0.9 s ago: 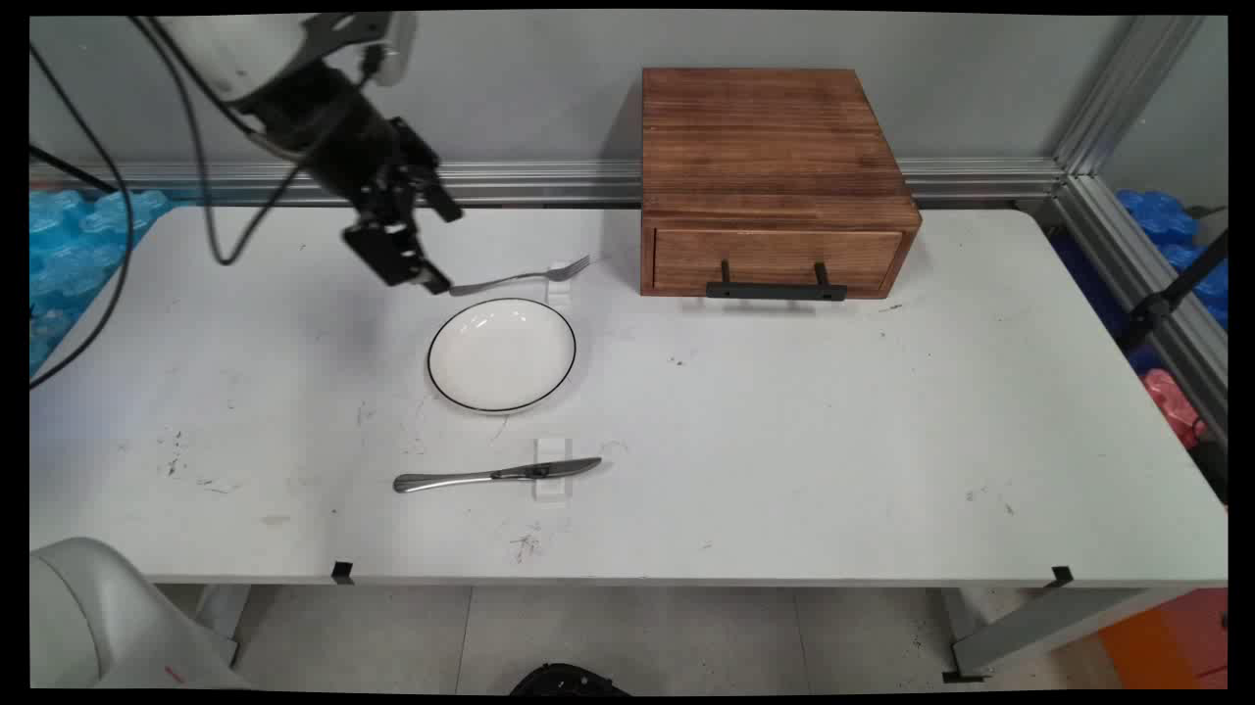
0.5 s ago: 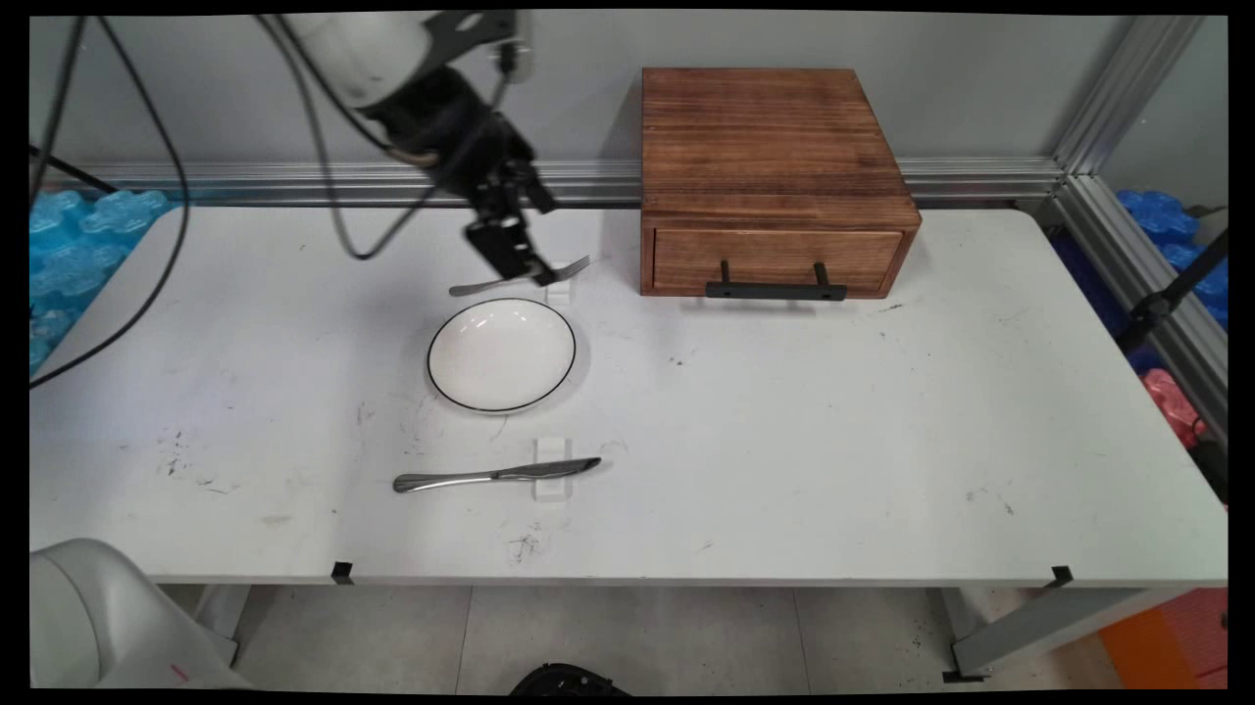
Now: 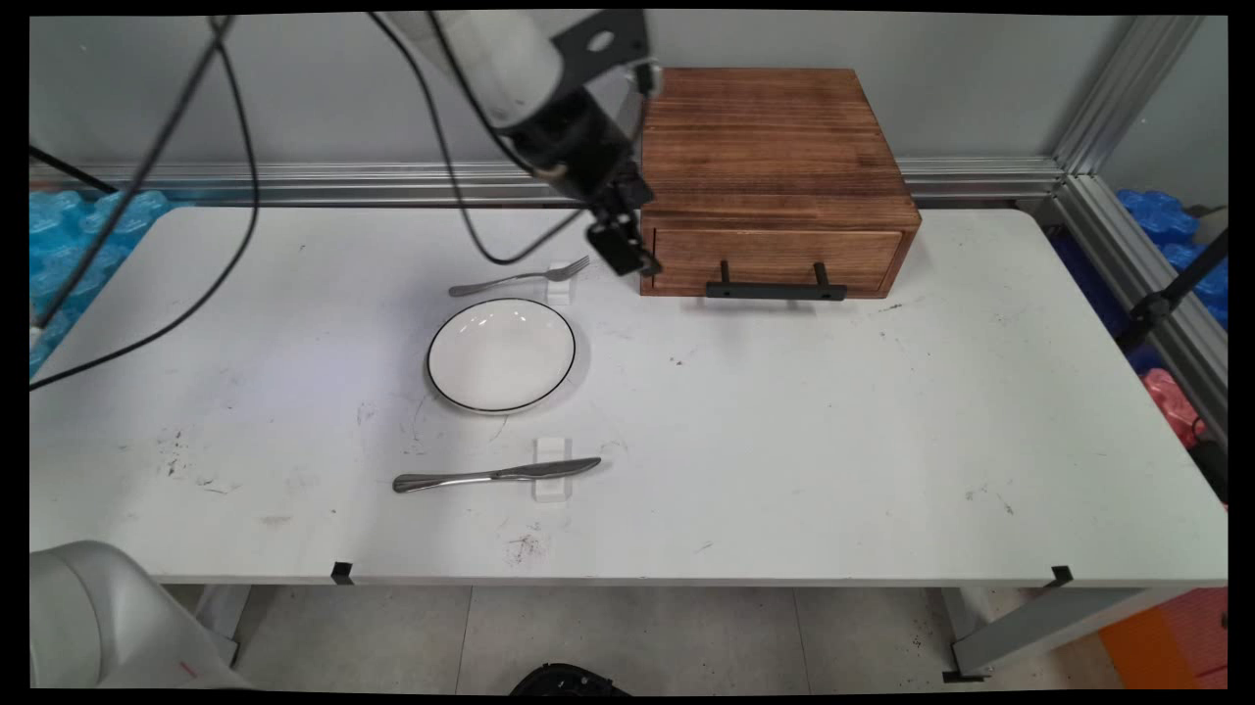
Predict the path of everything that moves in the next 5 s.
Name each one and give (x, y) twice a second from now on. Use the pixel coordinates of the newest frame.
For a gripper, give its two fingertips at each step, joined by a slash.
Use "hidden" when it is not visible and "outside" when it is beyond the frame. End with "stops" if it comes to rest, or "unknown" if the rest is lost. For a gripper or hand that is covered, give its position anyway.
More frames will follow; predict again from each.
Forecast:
wooden drawer with black handle: (761, 192) (761, 192) (761, 192) (761, 192) (761, 192) (761, 192) (761, 194) (762, 199) (764, 206) (767, 217) (771, 233)
black robot gripper: (653, 268)/(645, 200) (709, 286)/(701, 219) (733, 304)/(724, 237) (751, 321)/(740, 254) (762, 335)/(750, 269) (767, 342)/(755, 277) (769, 350)/(757, 285) (769, 361)/(757, 293) (769, 373)/(757, 305) (773, 393)/(761, 323) (775, 419)/(761, 345)

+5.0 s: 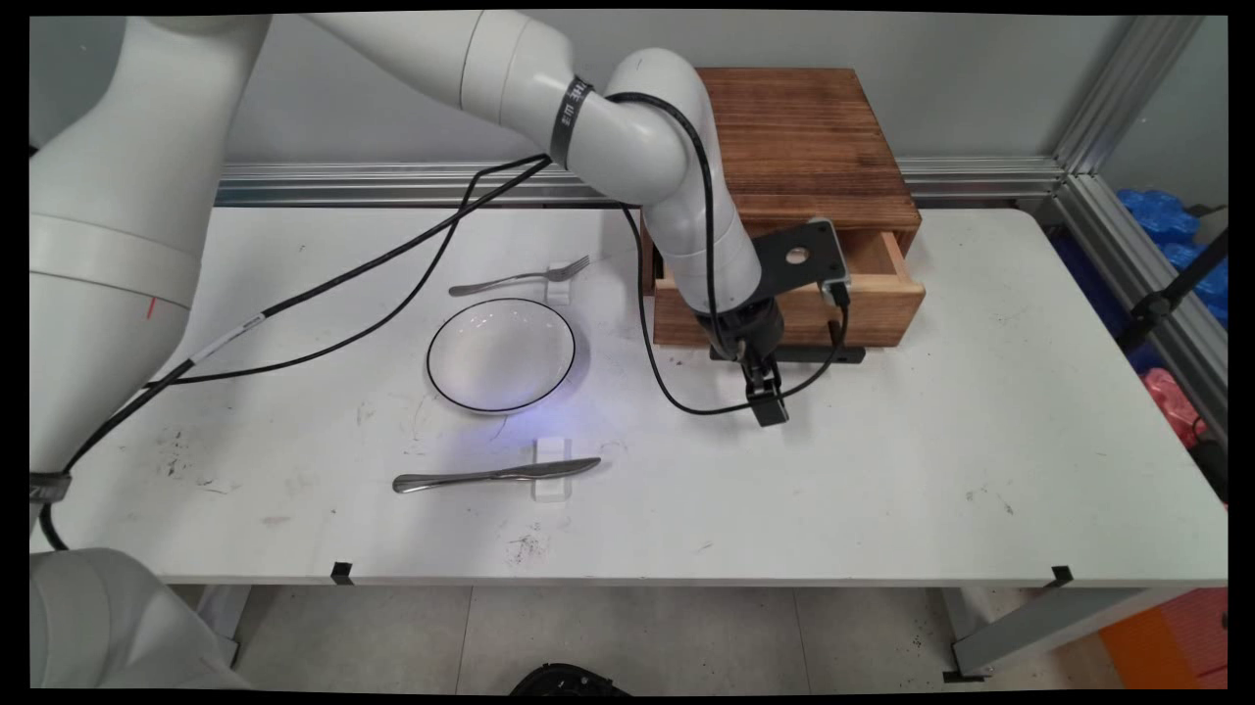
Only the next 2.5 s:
wooden drawer with black handle: (771, 233) (773, 250) (778, 272) (783, 291) (787, 310) (790, 325)
black robot gripper: (775, 419)/(761, 345) (777, 449)/(765, 370) (778, 484)/(765, 401) (777, 519)/(763, 433) (777, 553)/(763, 462) (778, 582)/(765, 488)

